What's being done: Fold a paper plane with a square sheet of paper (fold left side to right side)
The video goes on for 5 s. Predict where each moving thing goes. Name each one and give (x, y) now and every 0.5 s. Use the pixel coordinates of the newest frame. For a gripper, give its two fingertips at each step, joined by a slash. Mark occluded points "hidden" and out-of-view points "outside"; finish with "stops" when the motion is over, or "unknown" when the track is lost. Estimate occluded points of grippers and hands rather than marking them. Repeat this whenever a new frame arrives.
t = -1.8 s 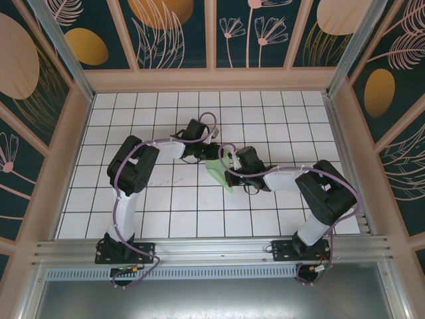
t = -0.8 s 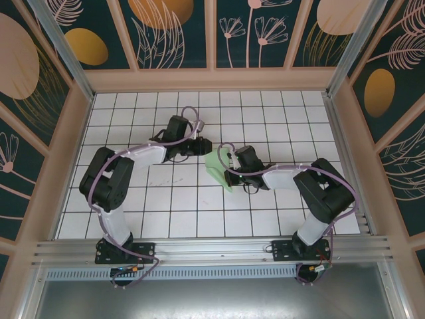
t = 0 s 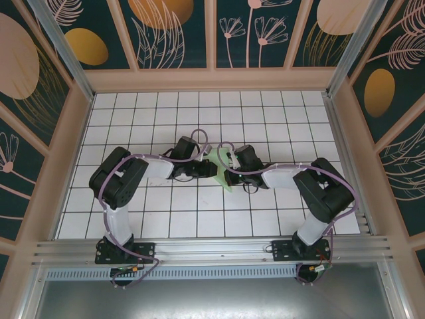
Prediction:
light green paper sheet: (220, 166) (220, 166) (220, 166) (220, 166) (222, 168) (224, 170) (226, 172) stops
robot's left gripper: (216, 173)/(218, 172) (215, 174)/(217, 173) (215, 174)/(217, 173) (215, 174)/(217, 173) (215, 174)/(217, 173) (215, 174)/(217, 173) (215, 174)/(217, 173) (214, 167)/(217, 167) (224, 179)/(227, 179) stops
robot's right gripper: (226, 175)/(227, 175) (226, 175)/(227, 175) (224, 166)/(230, 165) (217, 180)/(220, 180) (220, 185)/(223, 185) (223, 185)/(223, 185) (230, 191)/(230, 191) (230, 191)/(230, 191) (230, 191)/(230, 191) (230, 191)/(231, 191) (234, 193)/(234, 193)

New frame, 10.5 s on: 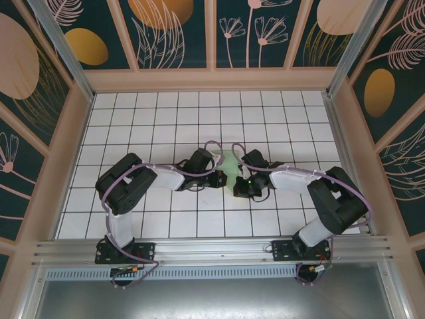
robot's left gripper: (226, 180)/(226, 180) (212, 168)/(214, 168) (199, 147)/(211, 148) (204, 162)/(212, 158) (212, 172)/(218, 167) (220, 166)/(223, 163) (222, 163)/(224, 161) (223, 162)/(225, 160) (216, 156)/(221, 152) (212, 159)/(217, 156) (224, 166)/(229, 163)
robot's right gripper: (236, 195)/(237, 195) (236, 195)/(237, 195) (234, 175)/(243, 174) (234, 172)/(244, 171) (239, 171)/(247, 170) (233, 167)/(243, 165) (225, 184)/(235, 181) (230, 183)/(236, 181) (232, 182)/(233, 181) (234, 185)/(235, 184) (235, 183)/(236, 183)

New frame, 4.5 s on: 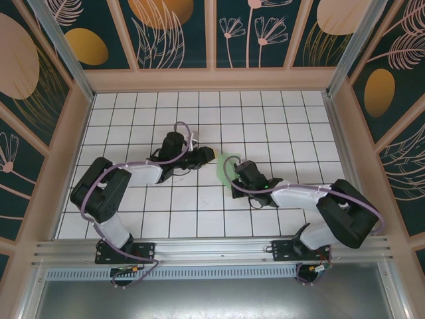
robot's left gripper: (212, 158)/(217, 155) (224, 166)/(229, 163) (226, 168)/(231, 165) stops
robot's right gripper: (234, 185)/(235, 184) (235, 183)/(236, 183) (234, 184)/(235, 184) (234, 186)/(235, 186) (234, 185)/(240, 185) (230, 190)/(237, 189) (236, 193)/(241, 192) (236, 193)/(240, 192) (238, 193)/(238, 193) (236, 194)/(240, 193) (234, 193)/(239, 192)

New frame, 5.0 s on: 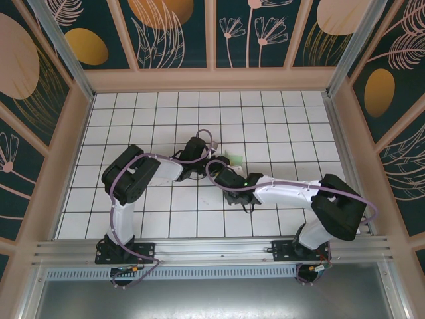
robot's right gripper: (234, 193)/(239, 192) (235, 195)/(238, 195) (237, 196)/(237, 196) (237, 186)/(244, 185) (230, 184)/(239, 183) (229, 183)/(237, 182) (241, 166)/(246, 168) (235, 168)/(241, 170) (234, 169)/(236, 169) (238, 170)/(239, 170) (239, 172)/(240, 172)

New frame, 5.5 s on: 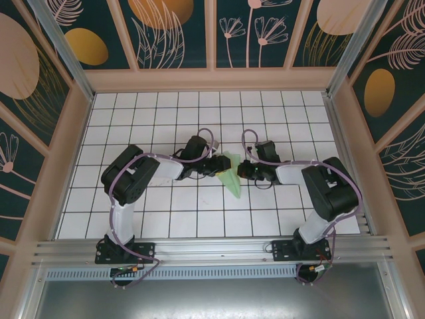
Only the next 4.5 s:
robot's left gripper: (225, 169)/(232, 166) (223, 158)/(228, 156) (230, 163)/(234, 162) stops
robot's right gripper: (238, 171)/(238, 171) (237, 171)/(237, 171) (236, 171)/(236, 171) (235, 170)/(237, 171) (235, 161)/(242, 162) (221, 184)/(225, 185) (224, 189)/(229, 189) (226, 190)/(231, 190) (229, 190)/(234, 190) (235, 192)/(239, 192)

